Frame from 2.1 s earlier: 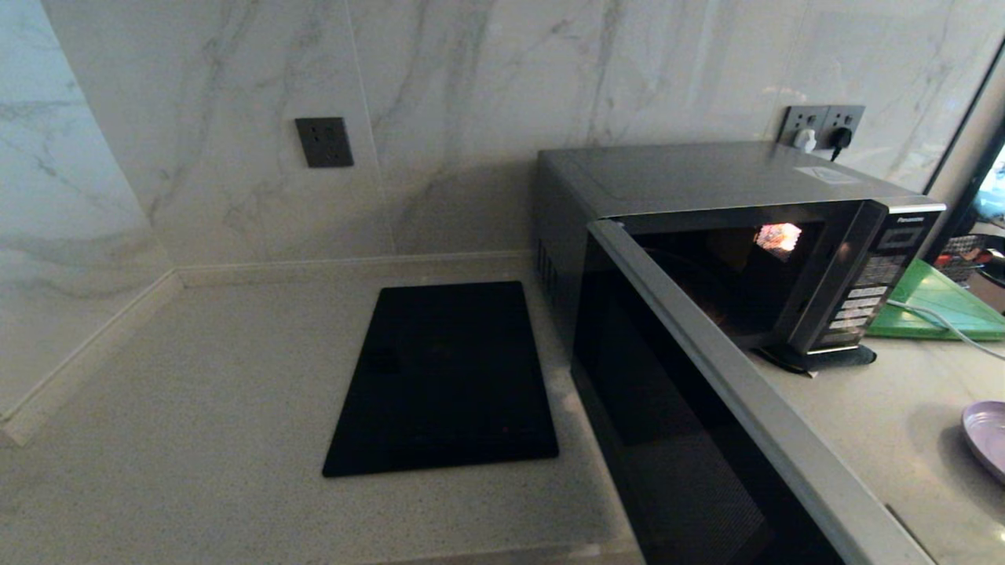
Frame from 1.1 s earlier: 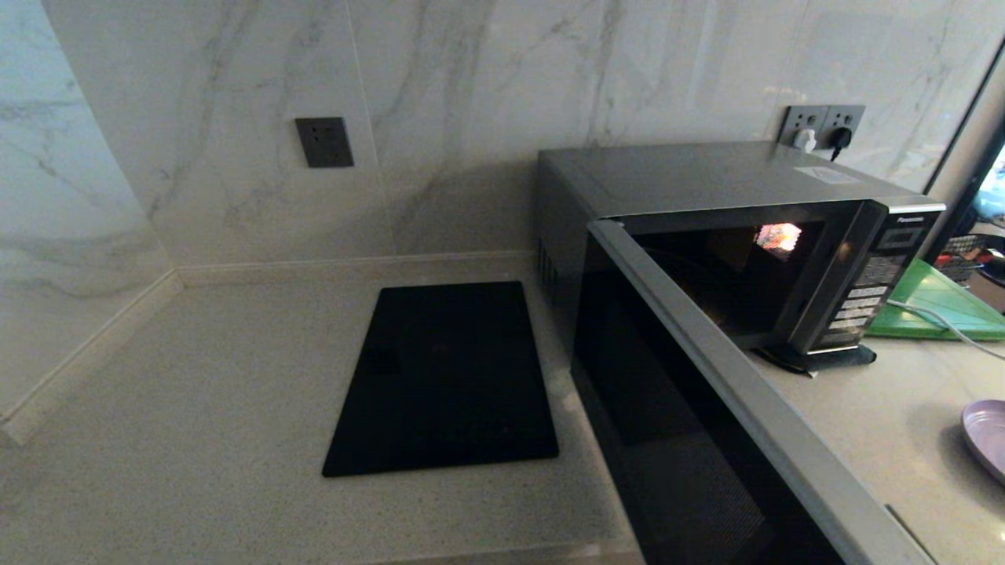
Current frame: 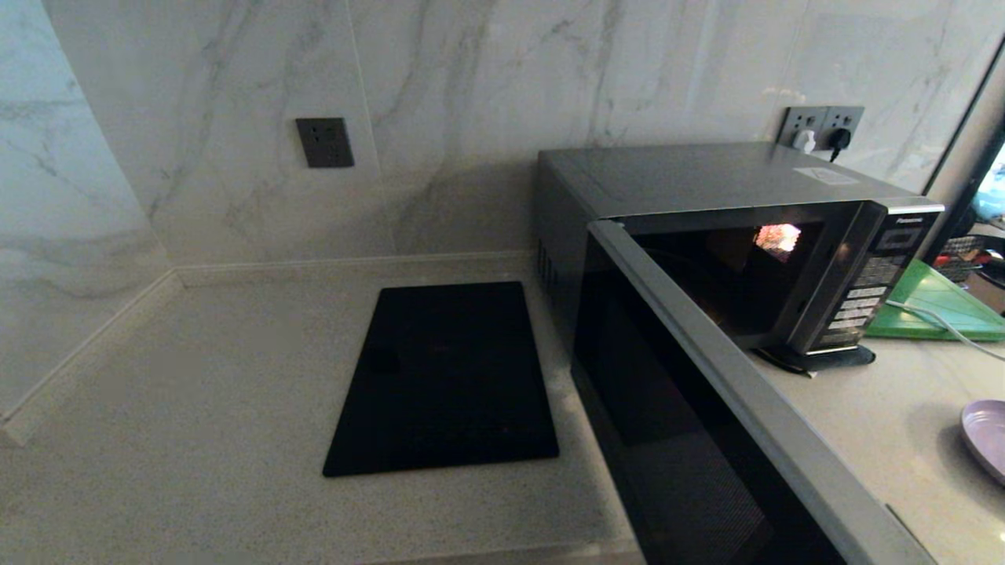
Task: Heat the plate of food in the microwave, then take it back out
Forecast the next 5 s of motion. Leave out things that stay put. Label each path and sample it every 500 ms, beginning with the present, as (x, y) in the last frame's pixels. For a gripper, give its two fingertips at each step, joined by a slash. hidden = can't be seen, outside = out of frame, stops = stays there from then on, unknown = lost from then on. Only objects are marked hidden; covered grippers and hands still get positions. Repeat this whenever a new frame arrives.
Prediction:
microwave door: (719, 432) (719, 432) (719, 432) (719, 432) (719, 432) (736, 430) (753, 427) (772, 413) (787, 396) (785, 366) (766, 331)
robot's right gripper: outside outside outside (976, 424)/(974, 424) (857, 453)/(856, 452) (780, 483)/(781, 482) (768, 465)/(770, 464) (818, 405)/(820, 405) (860, 373)/(862, 373) (852, 329)/(854, 330) (829, 276)/(831, 277)

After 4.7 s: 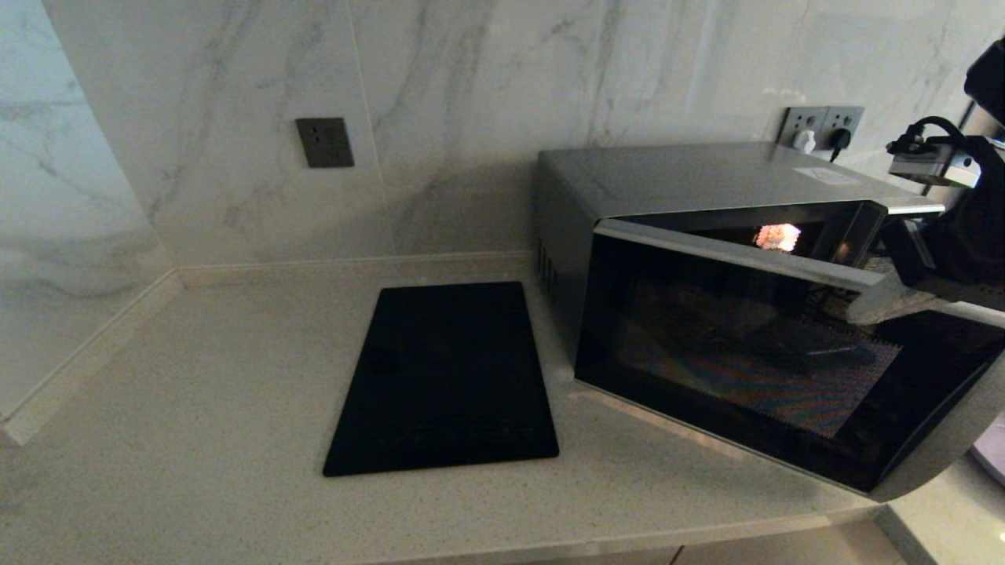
microwave door: (780, 348) (753, 315) (738, 296) (740, 296) (735, 294) (731, 292) stops
robot's right gripper: (837, 307)/(839, 308) (830, 263)/(832, 264) (829, 242)/(831, 243) (819, 234)/(821, 235) (817, 234)/(819, 235) (811, 229)/(812, 230) (803, 228)/(805, 229) (797, 222)/(799, 223) (817, 230)/(819, 231) (972, 305)/(974, 306) outside

